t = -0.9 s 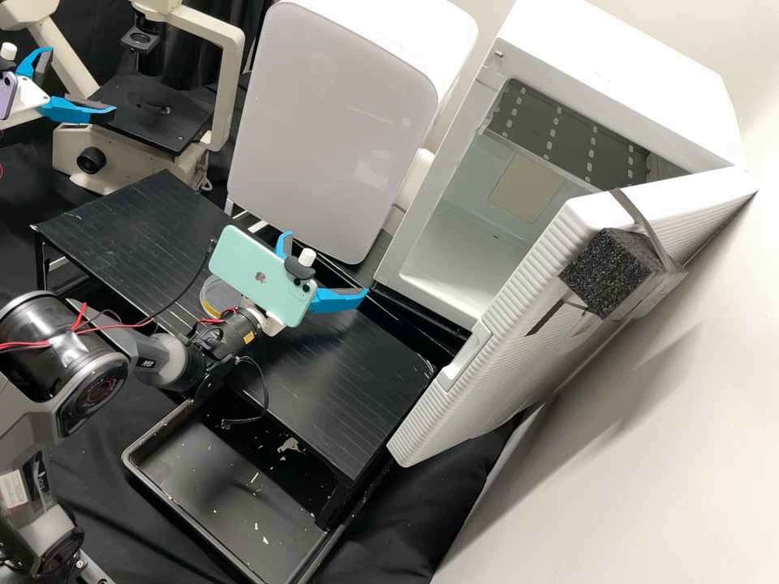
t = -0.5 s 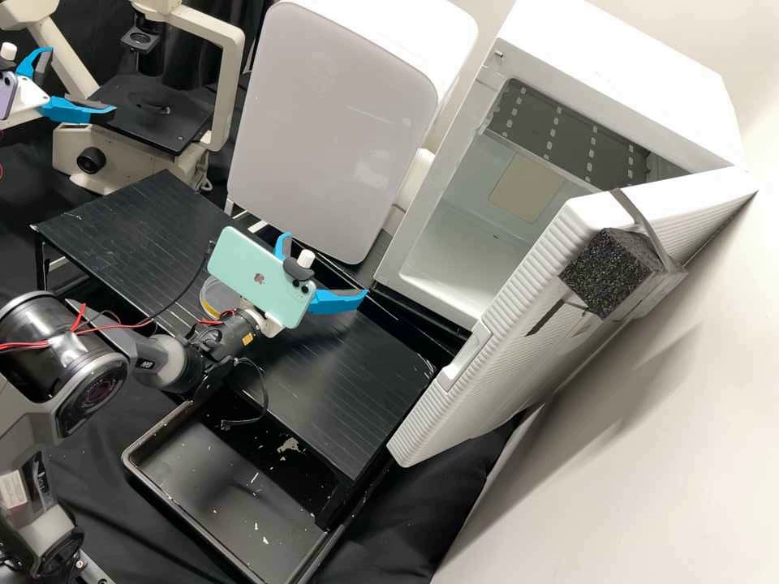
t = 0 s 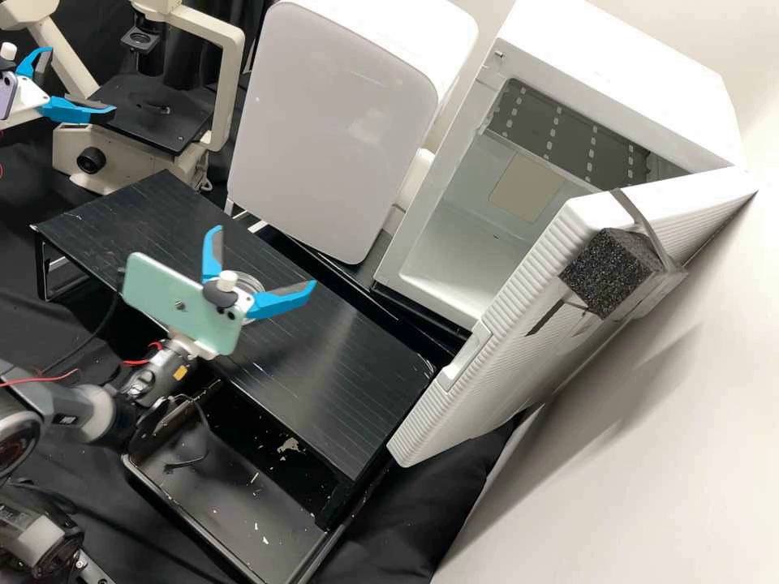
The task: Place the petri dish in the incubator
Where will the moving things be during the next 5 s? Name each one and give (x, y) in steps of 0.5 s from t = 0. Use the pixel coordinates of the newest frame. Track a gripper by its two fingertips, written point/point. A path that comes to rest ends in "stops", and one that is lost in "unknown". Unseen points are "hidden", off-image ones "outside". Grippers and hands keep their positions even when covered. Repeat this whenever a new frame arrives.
clear petri dish: (232, 296) (232, 296) (232, 296) (234, 296) (237, 297) (239, 297) (244, 298) (254, 299) (279, 299) (381, 311) (450, 303)
robot's right gripper: (314, 290)/(222, 234) (278, 309)/(181, 262) (269, 311)/(173, 269) (291, 325)/(201, 276) (292, 323)/(203, 275) (286, 316)/(216, 277) (282, 311)/(210, 273) (282, 310)/(209, 273) (317, 317)/(248, 271) (420, 345)/(365, 283) (485, 325)/(433, 260)

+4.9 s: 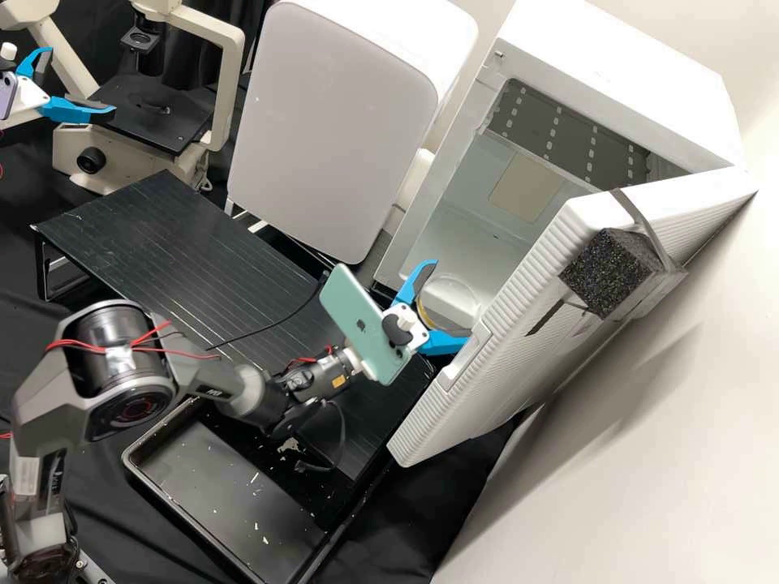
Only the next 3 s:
clear petri dish: (446, 305) (466, 296) (482, 289) stops
robot's right gripper: (481, 336)/(429, 268) (507, 310)/(456, 252) (523, 314)/(475, 256) (513, 313)/(465, 258) (517, 322)/(456, 254) (511, 327)/(451, 259) (498, 334)/(433, 265)

